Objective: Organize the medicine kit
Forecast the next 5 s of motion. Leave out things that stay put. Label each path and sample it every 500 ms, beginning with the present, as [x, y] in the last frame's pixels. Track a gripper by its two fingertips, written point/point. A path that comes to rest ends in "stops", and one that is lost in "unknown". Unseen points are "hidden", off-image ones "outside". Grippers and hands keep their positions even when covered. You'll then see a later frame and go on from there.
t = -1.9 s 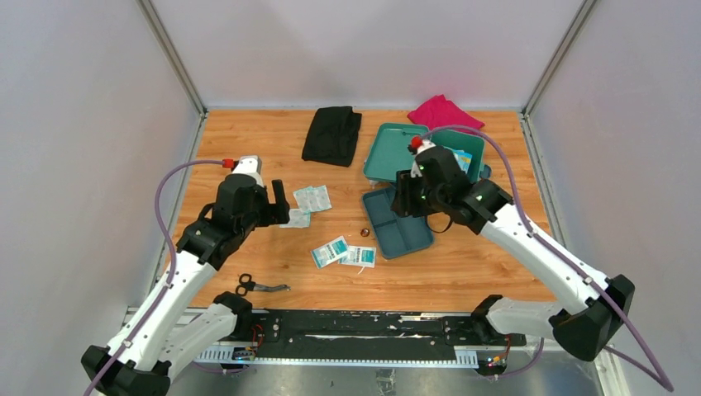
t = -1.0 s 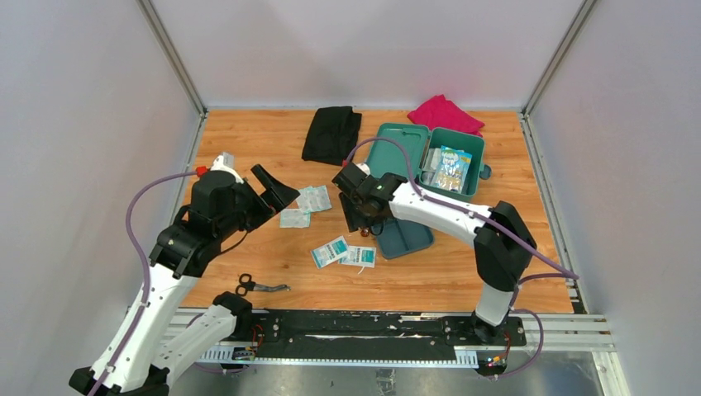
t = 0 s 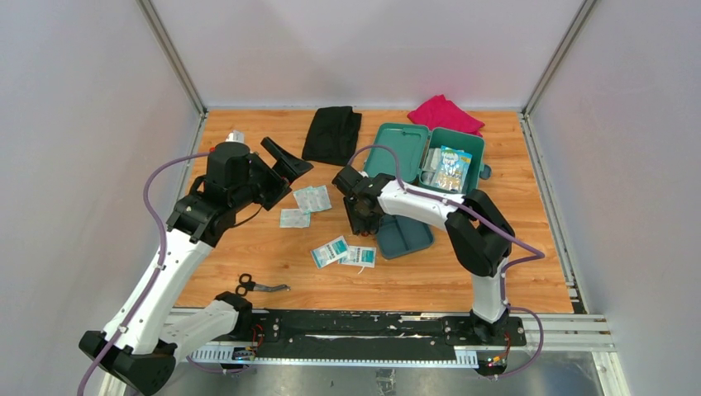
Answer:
robot's left gripper: [290, 188]/[310, 164] [291, 190]/[310, 166] [286, 192]/[305, 168] [280, 196]/[301, 173] [276, 198]/[298, 177] [250, 204]/[280, 189] [210, 208]/[248, 199] [217, 214]/[255, 207] [221, 214]/[258, 206] [226, 214]/[263, 207] [246, 216]/[280, 210]
robot's right gripper: [358, 232]/[368, 230] [362, 231]/[371, 228] [362, 231]/[372, 229] [362, 233]/[373, 231] [362, 232]/[372, 229] [363, 231]/[371, 229] [364, 206]/[372, 205] [434, 164]/[442, 165] [441, 171]/[449, 172] [442, 166]/[457, 167] [446, 170]/[461, 172]

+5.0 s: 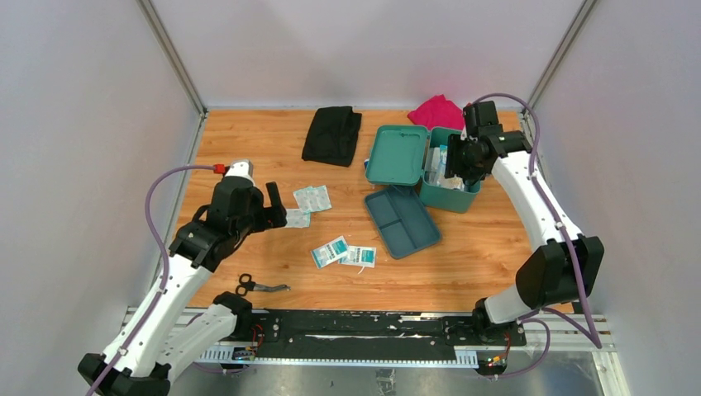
green medicine box with hinged lid: [425, 166] [425, 166] [428, 166] [444, 168] [459, 177] [464, 182] [462, 179] [461, 179] [458, 178] stops
robot's left gripper: [250, 216]/[284, 210] [253, 217]/[286, 211] [252, 220]/[285, 214] [252, 222]/[284, 216] [252, 222]/[285, 217] [254, 224]/[287, 218] [273, 213]/[304, 207] [328, 177]/[357, 172] [355, 179]/[380, 175] [360, 173]/[380, 170] [361, 177]/[370, 176]
robot's right gripper: [448, 175]/[463, 177] [475, 178]/[492, 182] [477, 182]/[483, 185] [493, 195]/[494, 195] [505, 206]/[506, 206] [507, 214]/[509, 215] [500, 214]/[500, 214] [498, 213]/[499, 213] [496, 212]/[497, 212] stops

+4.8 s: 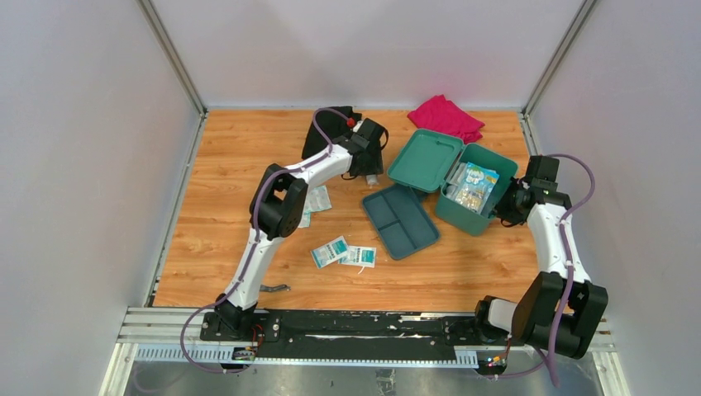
green medicine box with hinged lid: [453, 179] [453, 181] [451, 182] [436, 185] [417, 192] stops
small white bottle with blue label: [370, 172] [354, 176] [338, 179] [326, 182] [318, 185] [379, 174] [436, 175] [458, 195] [457, 209] stops
dark teal divided tray: [401, 221] [401, 222] [400, 222] [392, 225] [380, 229] stops
white and teal packet: [330, 252] [330, 252] [330, 252] [327, 252] [316, 255] stops
white and teal packet: [357, 256] [357, 256] [357, 256] [352, 258] [339, 261] stops
robot's left gripper: [362, 173]/[378, 172] [352, 181]/[360, 181] [333, 179]/[341, 179] [317, 193]/[326, 193] [311, 194]/[320, 195] [359, 182]/[367, 184] [438, 181]/[447, 184] [457, 196]/[468, 198] [451, 193]/[470, 196] [378, 167]/[402, 171] [279, 216]/[306, 214]
robot's right gripper: [494, 212]/[494, 213] [489, 214]/[494, 217] [491, 216]/[492, 216] [482, 214]/[483, 215] [465, 220]/[466, 221] [473, 200]/[486, 206] [501, 192]/[515, 200] [518, 193]/[533, 202] [517, 195]/[532, 204] [482, 196]/[495, 202] [450, 202]/[462, 206]

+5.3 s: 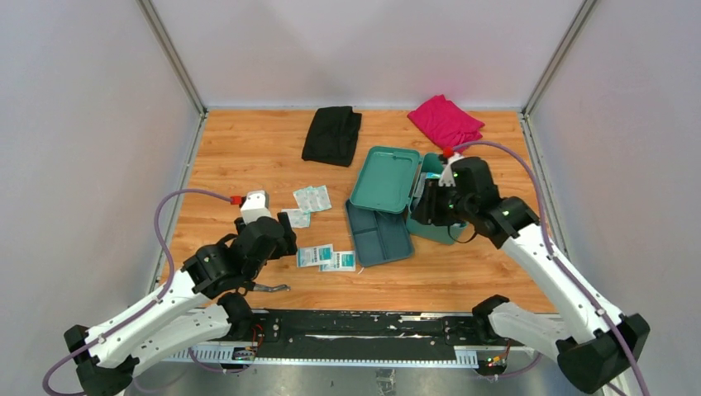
green medicine box with hinged lid: [415, 194] [416, 193] [421, 190] [441, 178] stops
robot's left gripper: [268, 237]/[294, 233] [264, 242]/[292, 238] [253, 213]/[287, 217] [253, 214]/[288, 219] [251, 209]/[287, 213] [213, 213]/[251, 209] [217, 213]/[255, 213] stops
robot's right gripper: [412, 215]/[422, 215] [384, 232]/[392, 229] [399, 205]/[407, 203] [416, 195]/[424, 194] [383, 205]/[395, 202] [335, 236]/[346, 226] [326, 248]/[336, 239] [325, 250]/[335, 240] [323, 253]/[331, 244] [327, 250]/[328, 249] [333, 249]/[333, 249]

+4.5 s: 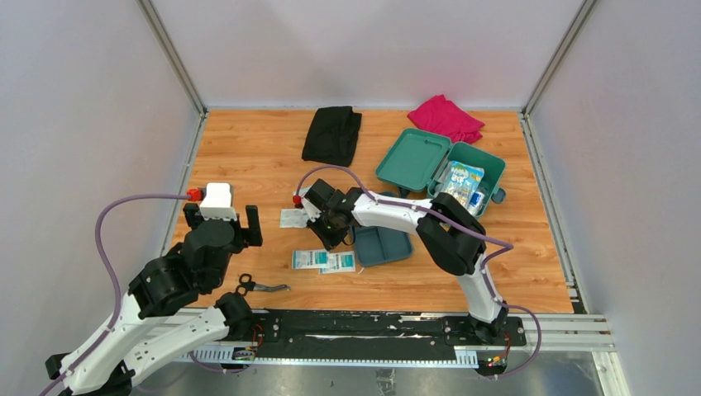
white and teal packet: [310, 259] [311, 259] [312, 259] [312, 259] [312, 259] [312, 259] [312, 259] [312, 259] [312, 259] [314, 259] [324, 250]
robot's left gripper: [219, 213]/[257, 214] [218, 213]/[256, 214] [219, 213]/[258, 214] [256, 209]/[286, 201] [265, 209]/[292, 196] [266, 208]/[294, 196] [271, 219]/[300, 206] [298, 255]/[319, 245] [301, 259]/[319, 247] stops
robot's right gripper: [327, 250]/[328, 249] [334, 248]/[334, 248] [339, 237]/[340, 236] [324, 244]/[337, 240] [326, 242]/[339, 240] [326, 247]/[334, 247] [326, 250]/[332, 250] stops

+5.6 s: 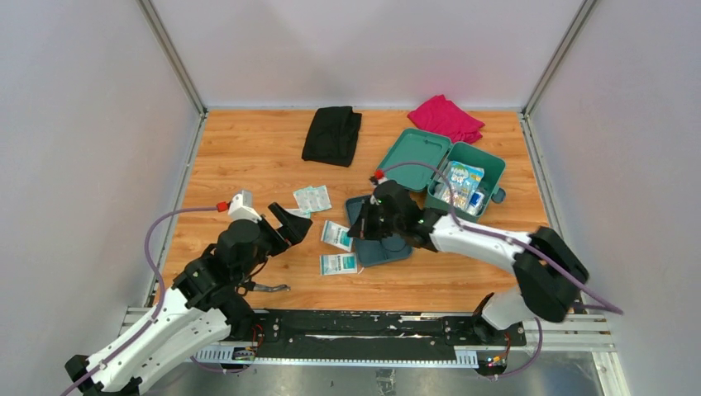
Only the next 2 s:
white and teal packet: [338, 236] [378, 235] [372, 239] [367, 243] [369, 245]
robot's left gripper: [286, 231]/[310, 219] [265, 226]/[297, 221] [258, 229]/[292, 227] stops
robot's right gripper: [349, 233]/[349, 233] [389, 238]/[389, 238] [386, 245]/[386, 245] [366, 242]/[376, 246] [377, 239]/[384, 240]

